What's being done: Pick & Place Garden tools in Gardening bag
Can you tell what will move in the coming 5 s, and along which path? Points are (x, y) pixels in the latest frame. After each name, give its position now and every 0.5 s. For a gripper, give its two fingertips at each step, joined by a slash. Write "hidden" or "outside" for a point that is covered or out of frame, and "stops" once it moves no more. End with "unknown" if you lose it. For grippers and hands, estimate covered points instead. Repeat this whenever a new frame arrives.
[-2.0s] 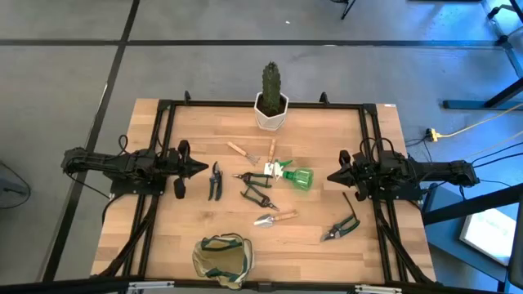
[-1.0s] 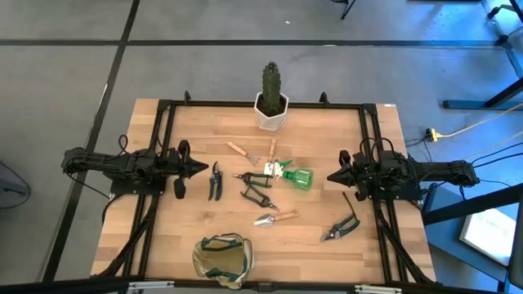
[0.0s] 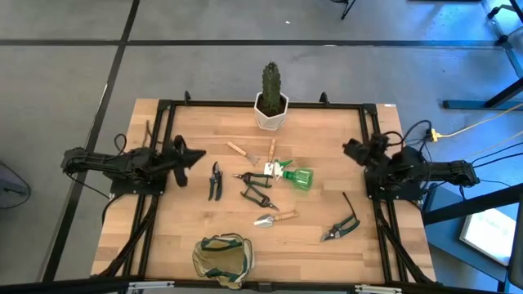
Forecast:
robot's left gripper: (205, 150)/(205, 150) (189, 132)/(189, 132) (195, 125)/(195, 126) (209, 147)/(209, 147) (212, 152)/(212, 152) (213, 180)/(213, 180) (210, 191)/(210, 192) (216, 187)/(216, 187) (204, 185)/(215, 191) stops
robot's right gripper: (345, 143)/(345, 143) (357, 131)/(356, 131) (361, 127)/(361, 127) (313, 144)/(313, 140) (301, 167)/(305, 157) (308, 181)/(313, 170) (316, 187)/(321, 176) (324, 184)/(329, 172) (321, 180)/(326, 168) stops

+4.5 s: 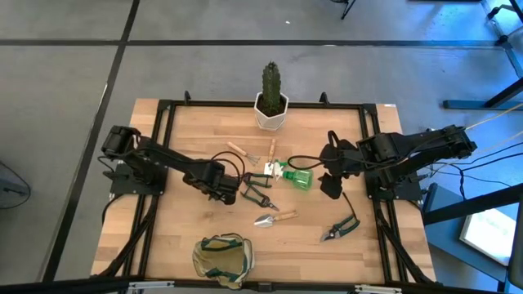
closed dark teal pruning shears: (216, 181) hidden hidden (220, 171) (220, 185) (210, 238) (215, 252) (222, 253) (227, 255) (220, 250) (216, 247)
robot's left gripper: (207, 189)/(216, 193) (208, 188)/(216, 191) (211, 184)/(213, 185) (213, 182)/(215, 182) (215, 188)/(215, 190) (195, 245)/(194, 247) (216, 249)/(215, 252) (210, 245)/(210, 248) (212, 257)/(212, 259) (205, 249)/(205, 252) (190, 248)/(190, 250)
robot's right gripper: (319, 180)/(324, 168) (318, 180)/(323, 168) (318, 180)/(323, 168) (318, 178)/(323, 166) (317, 174)/(324, 163) (312, 182)/(319, 172) (301, 184)/(308, 174) (301, 200)/(308, 189) (303, 204)/(309, 193) stops

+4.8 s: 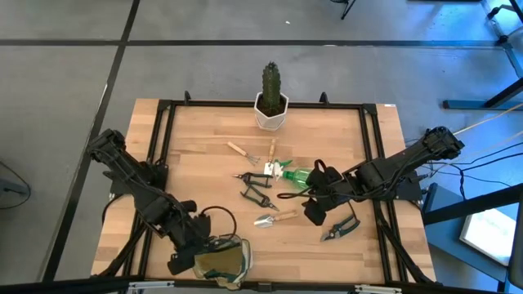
khaki and green gardening bag: (222, 261) (222, 261) (222, 261) (228, 259) (239, 256) (244, 256) (254, 257) (256, 256) (258, 255) (259, 254) (257, 250)
robot's left gripper: (192, 243)/(191, 246) (195, 248)/(195, 251) (201, 250)/(201, 252) (214, 253)/(215, 256) (227, 252)/(228, 254) (234, 251)/(234, 253) (245, 257)/(246, 259) (249, 253)/(250, 255) (247, 249)/(251, 254) (250, 251)/(250, 251) (247, 245)/(247, 245)
robot's right gripper: (302, 205)/(308, 194) (302, 204)/(308, 193) (301, 206)/(307, 195) (302, 210)/(308, 198) (304, 212)/(308, 200) stops

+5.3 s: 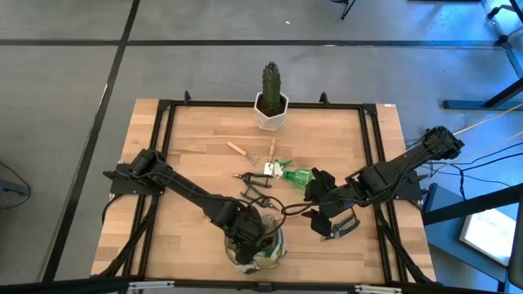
khaki and green gardening bag: (255, 244) (259, 254) (258, 251) (257, 245) (257, 251) (259, 254) (259, 254) (258, 252) (239, 241) (232, 232) (234, 235)
robot's left gripper: (239, 236)/(239, 237) (251, 253)/(251, 253) (248, 254)/(248, 254) (230, 235)/(230, 235) (250, 243)/(250, 243) (243, 239)/(244, 245) (244, 236)/(246, 251) (239, 239)/(240, 244) (230, 223)/(230, 223) (219, 222)/(219, 222) (223, 216)/(223, 218)

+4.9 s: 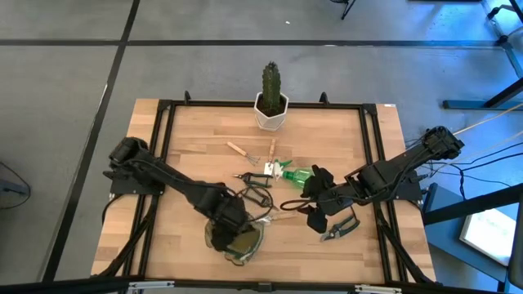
robot's left gripper: (224, 218)/(224, 218) (224, 204)/(226, 212) (228, 179)/(231, 187) (241, 175)/(244, 182) (240, 181)/(243, 189) (240, 181)/(243, 189) (243, 178)/(246, 185) (251, 170)/(254, 176) (259, 167)/(263, 172) stops
robot's right gripper: (298, 211)/(301, 197) (298, 211)/(301, 197) (301, 220)/(304, 207) (335, 238)/(336, 224) (348, 246)/(345, 228) (348, 248)/(351, 232) (341, 256)/(346, 242) (352, 250)/(356, 236) (354, 243)/(354, 230) (351, 238)/(350, 224) (349, 238)/(348, 224)

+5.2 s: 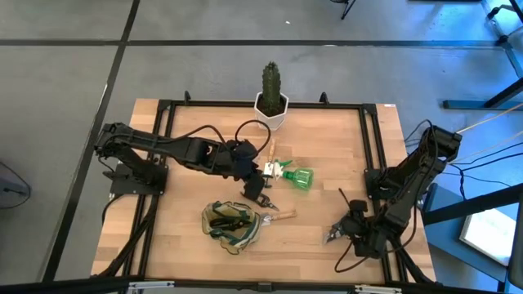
green pruning shears with wrist strap: (341, 226) (342, 228) (329, 227) (305, 209) (288, 190) (276, 176) (265, 171) (264, 161) (253, 168) (239, 178) (228, 187)
robot's left gripper: (259, 168)/(262, 173) (259, 171)/(262, 175) (266, 165)/(269, 169) (245, 154)/(246, 158) (242, 174)/(243, 174) (229, 178)/(228, 179) (237, 160)/(237, 161) (239, 156)/(239, 156) (239, 153)/(239, 153) (219, 149)/(219, 149) (201, 152)/(201, 152)
robot's right gripper: (348, 238)/(347, 224) (347, 236)/(348, 231) (329, 237)/(330, 234) (299, 212)/(300, 210) (280, 197)/(279, 195) (276, 192)/(273, 190) (268, 182)/(264, 181) (271, 170)/(267, 169) (269, 173)/(266, 173) (242, 200)/(240, 198) (221, 194)/(220, 192)

